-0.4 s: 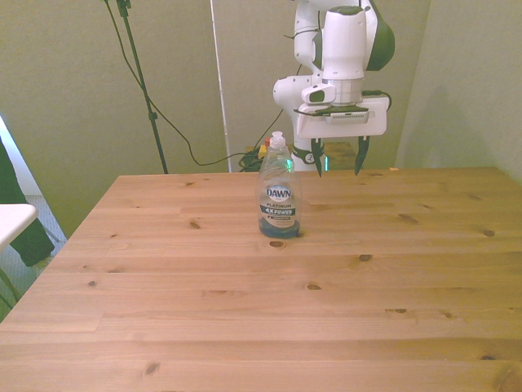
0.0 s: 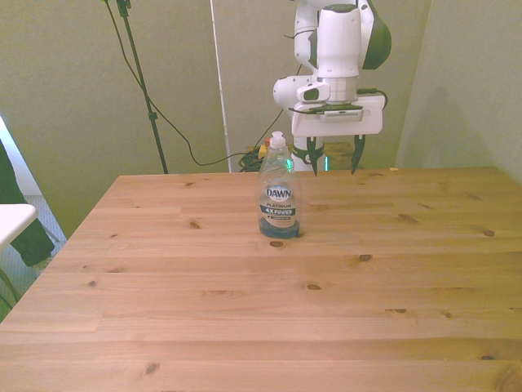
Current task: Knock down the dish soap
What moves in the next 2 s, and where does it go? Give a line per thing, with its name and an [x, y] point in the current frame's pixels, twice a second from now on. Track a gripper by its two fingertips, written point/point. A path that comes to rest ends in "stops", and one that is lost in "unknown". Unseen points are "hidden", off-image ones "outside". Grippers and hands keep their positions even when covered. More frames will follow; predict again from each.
clear Dawn dish soap bottle: [279, 192] [279, 192] [279, 192] [278, 195] [259, 258]
robot gripper: [316, 176]/[352, 174] [293, 176]/[324, 177] [282, 179]/[300, 180] [283, 178]/[286, 178] [284, 207]/[287, 207]

